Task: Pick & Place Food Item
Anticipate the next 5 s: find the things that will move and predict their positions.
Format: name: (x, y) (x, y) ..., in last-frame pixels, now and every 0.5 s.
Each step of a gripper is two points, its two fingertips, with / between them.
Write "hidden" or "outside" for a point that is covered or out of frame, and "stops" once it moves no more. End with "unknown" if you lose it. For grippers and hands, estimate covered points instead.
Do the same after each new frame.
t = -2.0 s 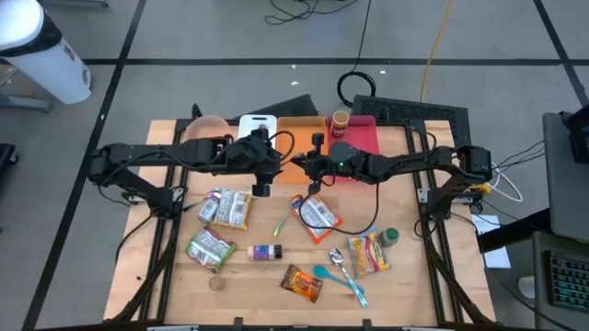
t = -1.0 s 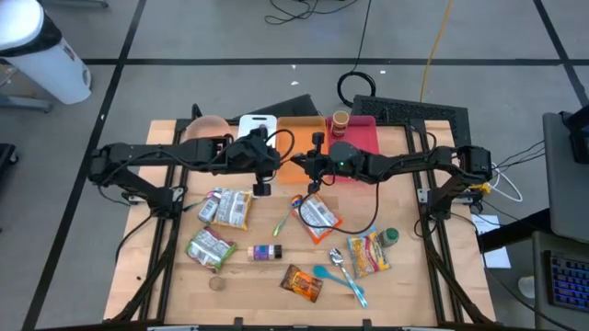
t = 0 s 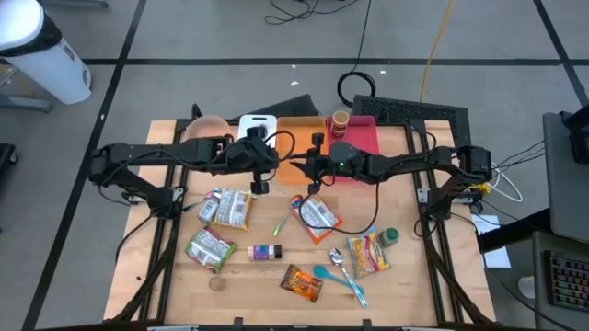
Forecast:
dark metal spoon: (278, 161) hidden hidden hidden hidden (263, 143) (263, 142) hidden hidden hidden (264, 141)
robot's left gripper: (278, 158)/(278, 158) (261, 142)/(261, 142) (256, 139)/(256, 140) (257, 139)/(257, 139) (259, 140)/(259, 141) (261, 141)/(261, 142) (263, 146)/(264, 148) (263, 140)/(265, 151) (267, 136)/(270, 151) (278, 147)/(279, 162) (270, 159)/(270, 173)
robot's right gripper: (290, 162)/(291, 157) (289, 165)/(290, 151) (289, 166)/(291, 150) (289, 166)/(291, 151) (289, 166)/(291, 151) (290, 167)/(291, 152) (290, 167)/(291, 152) (290, 167)/(291, 152) (291, 167)/(292, 152) (291, 166)/(293, 151) (292, 174)/(295, 160)

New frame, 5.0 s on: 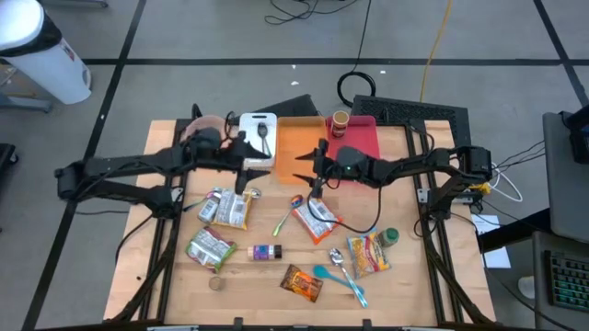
robot's left gripper: (270, 159)/(270, 173) (263, 179)/(261, 194) (265, 188)/(262, 203) (260, 179)/(257, 194) (241, 172)/(241, 187) (237, 178)/(238, 191) (228, 179)/(232, 189) (223, 178)/(229, 188) (214, 189)/(223, 198) (198, 202)/(210, 210) (196, 204)/(207, 212)
robot's right gripper: (292, 174)/(295, 160) (291, 186)/(293, 172) (288, 194)/(290, 180) (289, 185)/(290, 170) (290, 182)/(292, 167) (290, 177)/(292, 163) (290, 178)/(291, 163) (291, 181)/(292, 166) (292, 184)/(293, 170) (293, 196)/(292, 182) (289, 192)/(289, 177)

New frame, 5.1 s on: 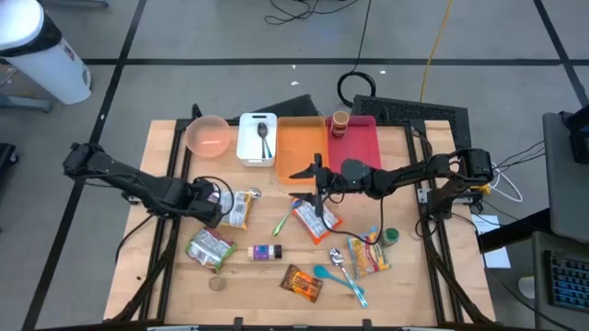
white-capped spice bottle: (210, 208) hidden hidden hidden hidden hidden hidden hidden (222, 201) (243, 188) (265, 188)
robot's left gripper: (196, 204)/(207, 212) (195, 204)/(206, 212) (195, 206)/(207, 215) (196, 206)/(208, 215) (195, 208)/(206, 216) (204, 213)/(214, 222) (204, 214)/(214, 222) (204, 210)/(213, 217) (201, 206)/(210, 214) (240, 192)/(246, 202) (266, 181)/(270, 193)

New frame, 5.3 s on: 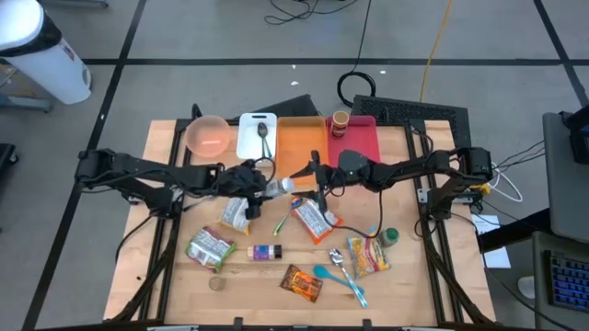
white-capped spice bottle: (278, 188) (278, 187) (279, 185) (282, 183) (283, 184) (283, 184) (285, 184) (290, 180) (306, 159) (328, 130) (344, 124)
robot's left gripper: (271, 184)/(273, 196) (271, 179)/(272, 192) (275, 179)/(275, 192) (277, 178)/(277, 191) (277, 180)/(277, 192) (277, 180)/(277, 192) (279, 175)/(280, 195) (273, 172)/(274, 192) (251, 158)/(252, 178) (237, 152)/(238, 171) (242, 157)/(242, 176)
robot's right gripper: (291, 192)/(289, 177) (286, 184)/(286, 169) (286, 189)/(285, 174) (285, 192)/(285, 178) (285, 192)/(284, 177) (284, 190)/(284, 178) (286, 192)/(285, 180) (291, 187)/(290, 175) (309, 162)/(309, 150) (328, 133)/(330, 121) (343, 127)/(347, 117)

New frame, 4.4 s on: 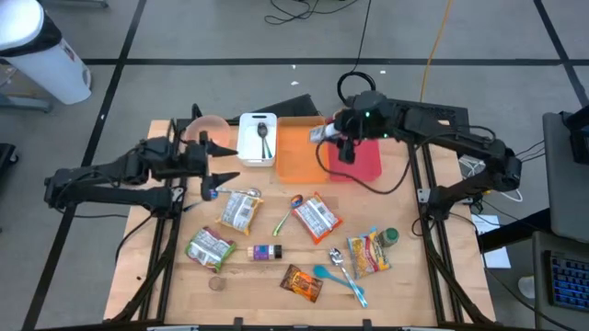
white-capped spice bottle: (324, 132) (342, 122) (350, 127) (352, 128) hidden hidden hidden hidden hidden (352, 126) (352, 126)
robot's left gripper: (238, 152)/(240, 172) (239, 154)/(240, 175) (245, 164)/(246, 182) (246, 164)/(247, 182) (246, 165)/(247, 183) (246, 165)/(247, 183) (246, 165)/(247, 183) (246, 165)/(247, 183) (246, 165)/(247, 183) (252, 167)/(254, 184) (254, 167)/(256, 184)
robot's right gripper: (324, 138)/(327, 126) (343, 128)/(348, 118) (349, 134)/(353, 125) (350, 137)/(354, 128) (352, 134)/(356, 126) (351, 130)/(356, 122) stops

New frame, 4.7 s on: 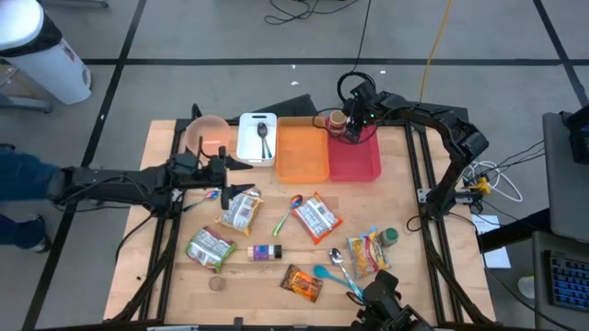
yellow snack bag: (239, 212) (239, 212) (239, 212) (239, 212) (239, 212) (239, 212) (239, 212) (241, 212) (247, 211) (254, 207) (260, 194)
robot's left gripper: (254, 167)/(256, 184) (254, 167)/(256, 185) (254, 168)/(256, 185) (254, 166)/(256, 183) (246, 174)/(246, 191) (229, 182)/(237, 192) (230, 194)/(239, 201) (235, 195)/(241, 200) (242, 197)/(243, 197) (253, 196)/(253, 196) (257, 189)/(257, 189)
robot's right gripper: (348, 129)/(353, 121) (347, 130)/(353, 121) (346, 130)/(354, 118) (347, 119)/(355, 105) (320, 150)/(322, 133) (310, 197)/(309, 181) (304, 207)/(302, 192) (304, 207)/(302, 192) (304, 207)/(302, 192) (300, 205)/(298, 190) (281, 193)/(280, 177)

